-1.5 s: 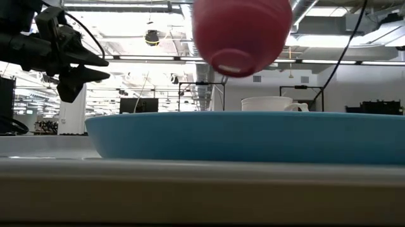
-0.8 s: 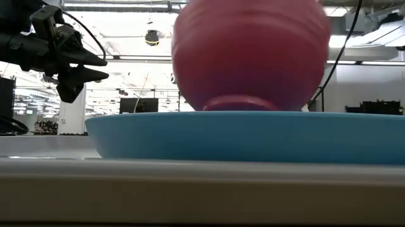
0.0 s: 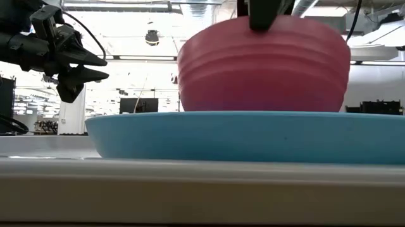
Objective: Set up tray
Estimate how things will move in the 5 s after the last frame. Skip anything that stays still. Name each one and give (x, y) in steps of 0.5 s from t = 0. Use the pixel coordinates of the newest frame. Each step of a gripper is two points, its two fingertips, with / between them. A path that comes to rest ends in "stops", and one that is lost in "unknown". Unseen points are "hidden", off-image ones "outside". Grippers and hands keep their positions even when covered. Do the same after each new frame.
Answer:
robot's left gripper: (109, 74)/(107, 64) (109, 74)/(108, 64) (109, 74)/(108, 64) (111, 69)/(109, 59) (111, 79)/(112, 70) (110, 81)/(111, 72) (110, 81)/(111, 72) (111, 80)/(111, 71) (111, 80)/(112, 71) (112, 77)/(113, 66) (112, 77)/(113, 65)
robot's right gripper: (259, 39)/(259, 41) (263, 23)/(260, 46) outside outside outside outside outside/(315, 6) (329, 22)/(319, 32) (324, 53)/(317, 61) stops

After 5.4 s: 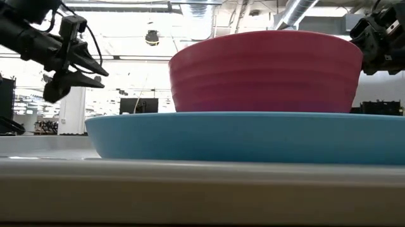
black napkin with white tag: hidden hidden hidden hidden hidden hidden hidden (90, 135) (86, 128) (82, 120) (72, 120)
robot's left gripper: (105, 85)/(109, 76) (102, 105)/(106, 103) (115, 122)/(115, 124) (110, 134)/(110, 135) (105, 146)/(105, 148) (111, 147)/(111, 148) (105, 148)/(105, 148) (101, 130)/(101, 130) (102, 123)/(102, 123) (115, 106)/(115, 106) (85, 93)/(85, 93)

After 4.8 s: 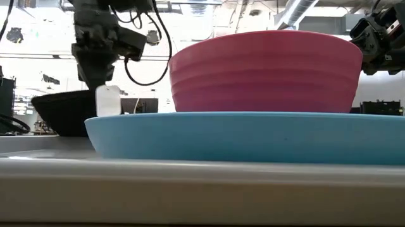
black napkin with white tag: (80, 116) (59, 126) (41, 135) (34, 135) (33, 132) (32, 133) (33, 134) (37, 144) stops
robot's left gripper: (100, 101)/(100, 101) (50, 99)/(50, 99) (2, 145)/(2, 145) outside outside outside outside outside outside outside outside

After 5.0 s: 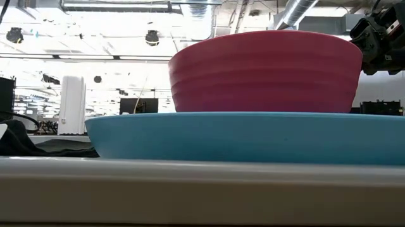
iridescent metal fork: hidden hidden hidden hidden hidden (24, 96) (28, 103) (34, 114) (34, 127) (32, 139) (32, 144)
robot's left gripper: outside outside outside outside outside outside (43, 88)/(43, 88) (32, 120)/(32, 120) (17, 144)/(17, 144) (5, 147)/(20, 144) (106, 85)/(115, 80)

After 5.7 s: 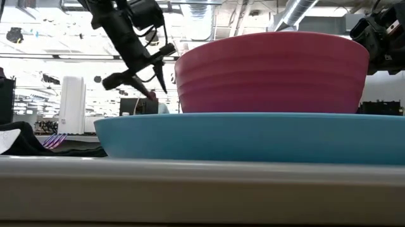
teal-handled spoon: hidden hidden hidden hidden hidden hidden hidden (120, 81) (67, 77) (48, 104) (42, 125)
robot's left gripper: (157, 99)/(168, 93) (146, 129)/(161, 124) (145, 132)/(159, 128) (142, 148)/(156, 146) (141, 150)/(151, 149) (143, 150)/(147, 149) (142, 135)/(146, 134) (132, 94)/(136, 93) (78, 75)/(84, 72) (51, 130)/(58, 128) (34, 135)/(43, 132)

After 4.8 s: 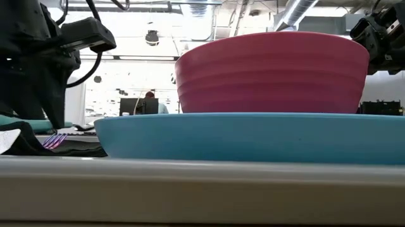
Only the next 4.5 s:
teal-handled spoon: (43, 125) (40, 126) (38, 126) (40, 128) (41, 136) (43, 144) stops
robot's left gripper: (50, 134)/(58, 131) (22, 135)/(32, 133) (26, 136)/(37, 132) (26, 135)/(38, 132) (19, 137)/(46, 130) (69, 123)/(92, 114) (175, 99)/(186, 90) (163, 113)/(173, 107) (174, 130)/(184, 125) (171, 124)/(181, 119)

